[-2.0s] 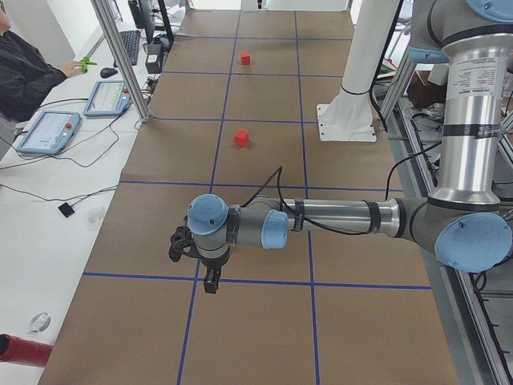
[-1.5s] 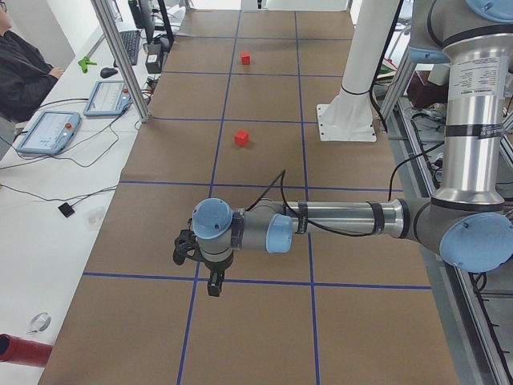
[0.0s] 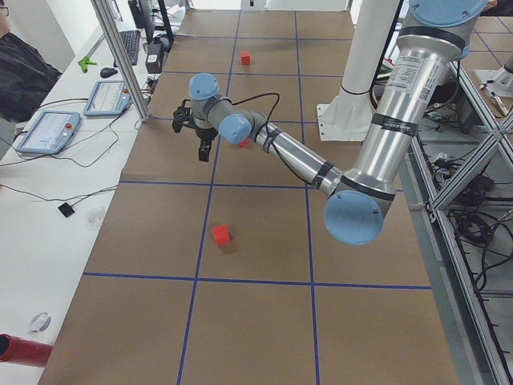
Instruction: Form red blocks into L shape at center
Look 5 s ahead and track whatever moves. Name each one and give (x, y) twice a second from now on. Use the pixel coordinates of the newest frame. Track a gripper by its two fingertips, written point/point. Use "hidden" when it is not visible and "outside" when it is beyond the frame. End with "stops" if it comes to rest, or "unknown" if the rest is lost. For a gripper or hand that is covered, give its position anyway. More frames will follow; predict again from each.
red cube: (241, 138) (241, 138) (241, 138) (242, 138) (242, 138) (241, 133) (239, 127) (236, 120) stops
robot's left gripper: (205, 163)/(211, 143) (227, 135)/(233, 119) (233, 134)/(240, 121) (236, 139)/(243, 127) (238, 142)/(245, 130) (238, 142)/(243, 133) (236, 129)/(239, 122) (232, 119)/(234, 112) (233, 120)/(235, 113) stops

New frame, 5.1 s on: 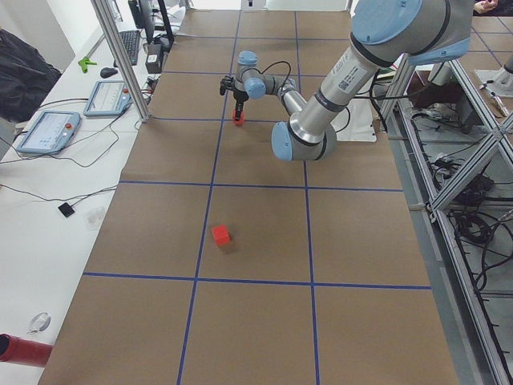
red cube: hidden hidden hidden (245, 58) (245, 58) (245, 58) (244, 57) (242, 53) (245, 72) (249, 92) (252, 112)
robot's left gripper: (237, 121)/(238, 114) (235, 120)/(237, 108) (220, 116)/(222, 103) (211, 128)/(213, 113) (209, 131)/(212, 116) (209, 132)/(212, 117) (208, 134)/(211, 118) (205, 154)/(210, 138) (196, 181)/(203, 162) (192, 192)/(200, 173) (192, 194)/(200, 174)
robot's right gripper: (251, 6)/(249, 0) (250, 6)/(249, 0) (249, 15)/(246, 9) (247, 42)/(245, 35) (247, 55)/(245, 47) (249, 60)/(246, 53) (247, 59)/(246, 55) (245, 55)/(243, 50) (257, 79)/(256, 74) (257, 108)/(257, 102) (255, 114)/(256, 108)

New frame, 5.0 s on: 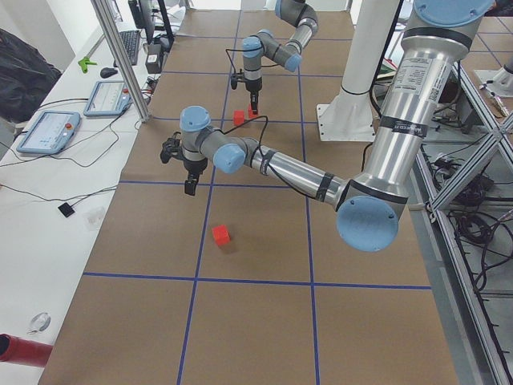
robot's left gripper: (192, 194)/(200, 174) (192, 193)/(199, 174) (192, 193)/(199, 174) (192, 194)/(199, 174) (192, 194)/(199, 174) (192, 194)/(199, 174) (192, 194)/(199, 175) (191, 196)/(198, 177) (193, 218)/(202, 198) (207, 243)/(208, 220) (217, 243)/(213, 222)
robot's right gripper: (255, 114)/(256, 108) (253, 116)/(254, 110) (252, 119)/(252, 113) (250, 119)/(251, 113) (249, 119)/(250, 112) (249, 119)/(250, 112) (248, 119)/(248, 111) (246, 118)/(247, 107) (237, 104)/(240, 94) (230, 83)/(232, 74) (226, 72)/(227, 63)

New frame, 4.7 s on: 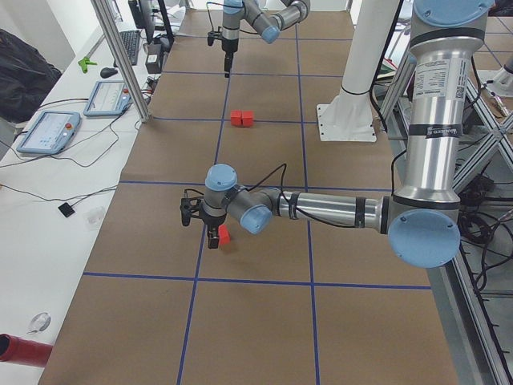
red cube: (220, 235) (220, 235) (220, 236) (220, 235) (219, 199) (217, 163) (220, 139) (226, 127) (230, 126) (233, 124) (234, 123)
robot's left gripper: (211, 245)/(209, 223) (220, 242)/(215, 221) (226, 245)/(222, 226) (225, 241)/(222, 229) (211, 209)/(208, 199) (213, 163)/(205, 156) (230, 139)/(220, 135) (232, 128)/(222, 127) (236, 127)/(226, 127) (239, 123)/(229, 123) (240, 122)/(230, 122)
robot's right gripper: (227, 76)/(229, 67) (226, 71)/(227, 62) (226, 70)/(227, 61) (226, 70)/(227, 62) (225, 67)/(226, 59) (222, 60)/(223, 51) (227, 57)/(227, 48) stops

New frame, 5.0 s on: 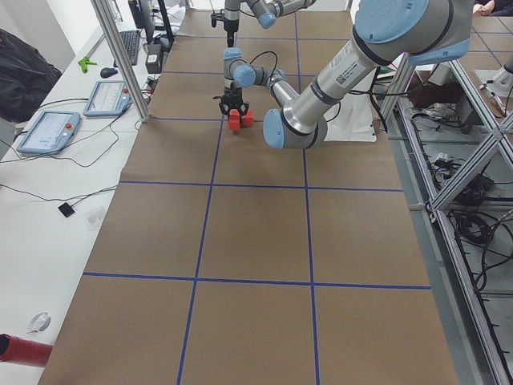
robot's left gripper: (240, 122)/(230, 122) (242, 123)/(231, 123) (242, 123)/(232, 122) (242, 123)/(232, 122) (242, 123)/(232, 122) (244, 122)/(229, 121) (244, 123)/(226, 122) (240, 129)/(223, 126) (217, 151)/(203, 142) (198, 182)/(195, 167) (199, 227)/(206, 206)
robot's right gripper: (230, 56)/(230, 47) (230, 56)/(230, 47) (230, 56)/(230, 47) (230, 56)/(230, 47) (230, 56)/(230, 47) (230, 56)/(230, 47) (229, 56)/(229, 47) (229, 56)/(229, 47) (226, 46)/(227, 37) (230, 27)/(232, 19) (239, 11)/(242, 5)

